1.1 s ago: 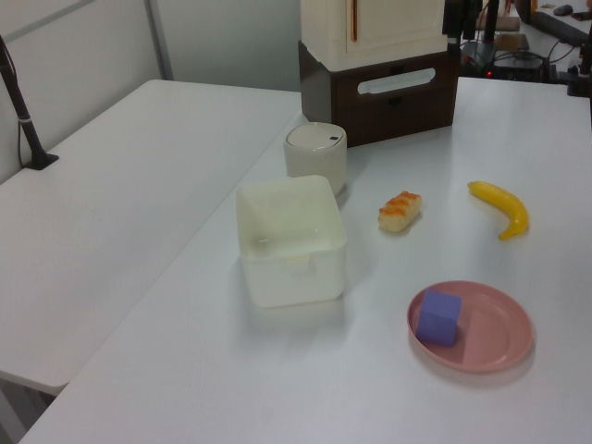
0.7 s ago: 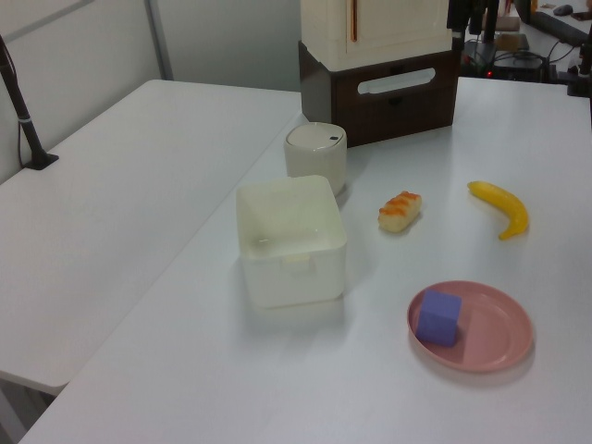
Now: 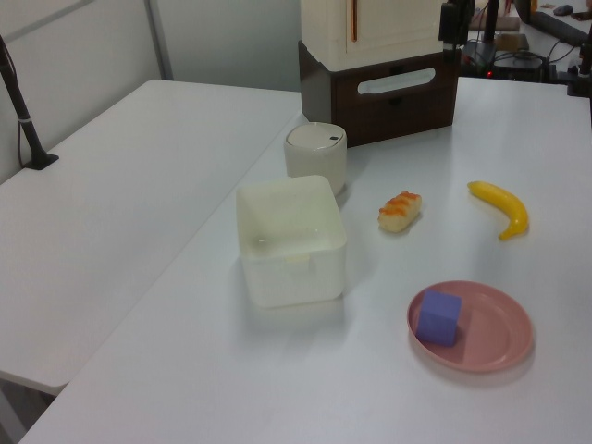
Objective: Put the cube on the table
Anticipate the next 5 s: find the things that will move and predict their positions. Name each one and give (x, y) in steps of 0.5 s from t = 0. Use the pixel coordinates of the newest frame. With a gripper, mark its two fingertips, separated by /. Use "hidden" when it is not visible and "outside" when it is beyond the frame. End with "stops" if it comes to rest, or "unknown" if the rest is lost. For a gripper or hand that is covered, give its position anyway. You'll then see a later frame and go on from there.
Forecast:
purple cube: (438, 318) (438, 318) (438, 318) (438, 318) (439, 319) (439, 322) (440, 319) (443, 316) (443, 317) (438, 289) (430, 238)
gripper: (461, 46)/(449, 63) (446, 79)/(441, 99) (443, 136)/(438, 156) (446, 212)/(437, 240) (452, 254)/(447, 287) (445, 293)/(440, 329) (444, 291)/(438, 327) (447, 281)/(440, 317) (446, 288)/(441, 322) (449, 293)/(448, 313) (433, 222)/(432, 239)

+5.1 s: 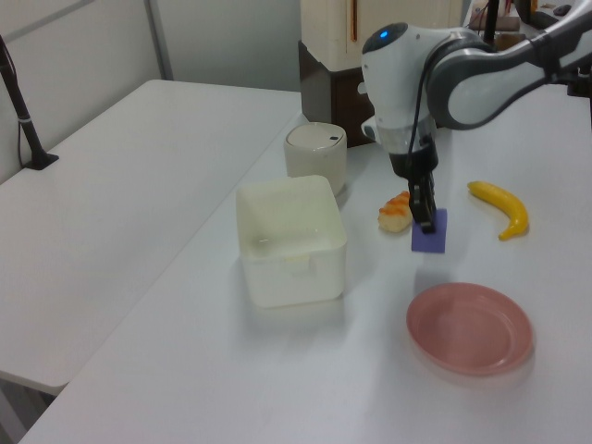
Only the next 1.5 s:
purple cube: (429, 230) (432, 216) (438, 224) (438, 224)
gripper: (432, 215)/(430, 232) (428, 165)/(423, 191) (430, 104)/(419, 126) unknown

